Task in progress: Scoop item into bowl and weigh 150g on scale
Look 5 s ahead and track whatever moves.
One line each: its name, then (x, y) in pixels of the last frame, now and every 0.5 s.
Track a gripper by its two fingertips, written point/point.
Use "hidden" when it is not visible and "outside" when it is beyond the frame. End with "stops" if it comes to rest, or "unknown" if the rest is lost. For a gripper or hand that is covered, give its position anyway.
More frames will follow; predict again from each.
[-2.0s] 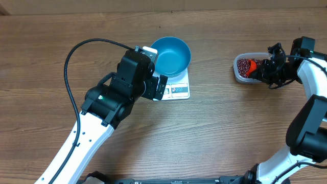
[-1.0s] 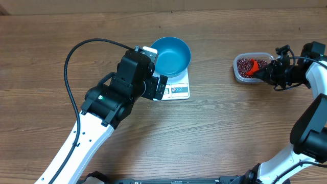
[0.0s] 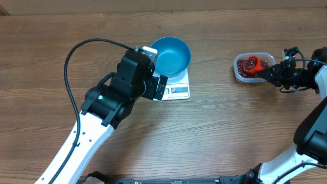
orange measuring scoop: (255, 66) (260, 65) (258, 64) (256, 63) (250, 61) (239, 58) (228, 57) (217, 59) (206, 59) (201, 56) (199, 52)
robot's right gripper: (258, 74)/(258, 74) (263, 73)/(263, 73) (262, 73)/(262, 73) (260, 72)/(260, 72) (255, 71)/(255, 71) (245, 68)/(245, 68) (234, 67)/(234, 67) (225, 68)/(225, 68) (214, 69)/(214, 69) (210, 66)/(210, 66) (210, 61)/(210, 61)

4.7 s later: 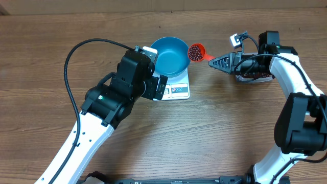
orange measuring scoop: (201, 54) (198, 51) (193, 48) (183, 48) (183, 49) (182, 49) (182, 49) (182, 49) (184, 44) (184, 34) (243, 18)
robot's right gripper: (210, 64)/(210, 64) (210, 60)/(210, 60) (201, 58)/(201, 58) (191, 57)/(191, 57) (191, 57)/(191, 57) (192, 57)/(192, 57) (192, 57)/(192, 57) (194, 55)/(194, 55) (196, 50)/(196, 50) (197, 42)/(197, 42) (251, 28)/(251, 28)

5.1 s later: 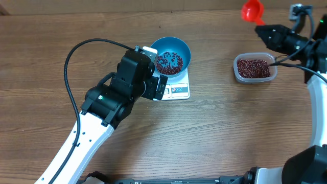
orange measuring scoop: (254, 14) (253, 30) (256, 40) (267, 47) (271, 56) (264, 65) (261, 66) (256, 66) (254, 66) (252, 67) (251, 68)
robot's right gripper: (257, 30)/(257, 30) (254, 47)/(254, 47) (259, 51)/(259, 51) (266, 58)/(266, 58) (270, 66)/(270, 66) (264, 73)/(264, 73) (262, 75)/(262, 75) (254, 76)/(254, 76) (249, 76)/(249, 76) (247, 77)/(247, 77) (246, 76)/(246, 76)

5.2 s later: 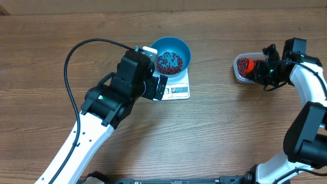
orange measuring scoop: (250, 68) (250, 68) (251, 67) (252, 67) (252, 66) (253, 68) (253, 68) (253, 68) (255, 67) (256, 66) (255, 63)
robot's right gripper: (248, 77)/(248, 77) (248, 76)/(248, 76) (250, 75)/(250, 75) (252, 75)/(252, 75) (253, 74)/(253, 74) (254, 76)/(254, 76) (252, 77)/(252, 77) (251, 77)/(251, 77) (256, 77)/(256, 77) (257, 76)/(257, 76) (256, 74)/(256, 74)

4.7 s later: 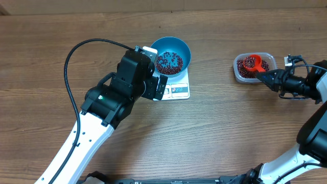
orange measuring scoop: (255, 65) (254, 62) (232, 60) (205, 57) (188, 52) (182, 50) (180, 51) (181, 47) (183, 44) (198, 41) (222, 48)
robot's right gripper: (257, 76)/(257, 76) (256, 73)/(256, 73) (234, 72)/(234, 72) (209, 71)/(209, 71) (193, 64)/(193, 64) (189, 60)/(189, 60) (190, 60)/(190, 60) (193, 55)/(193, 55) (194, 50)/(194, 50) (209, 48)/(209, 48) (231, 71)/(231, 71)

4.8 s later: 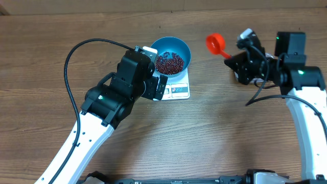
orange measuring scoop: (218, 47) (229, 49) (239, 52) (249, 55) (249, 56) (250, 54) (251, 50) (258, 54) (264, 59) hidden (256, 65)
robot's right gripper: (226, 61)/(226, 61) (232, 72)/(232, 72) (243, 69)/(243, 69) (248, 69)/(248, 69) (248, 69)/(248, 69) (249, 67)/(249, 67) (250, 63)/(250, 63) (258, 64)/(258, 64) (261, 76)/(261, 76) (260, 80)/(260, 80) (256, 81)/(256, 81)

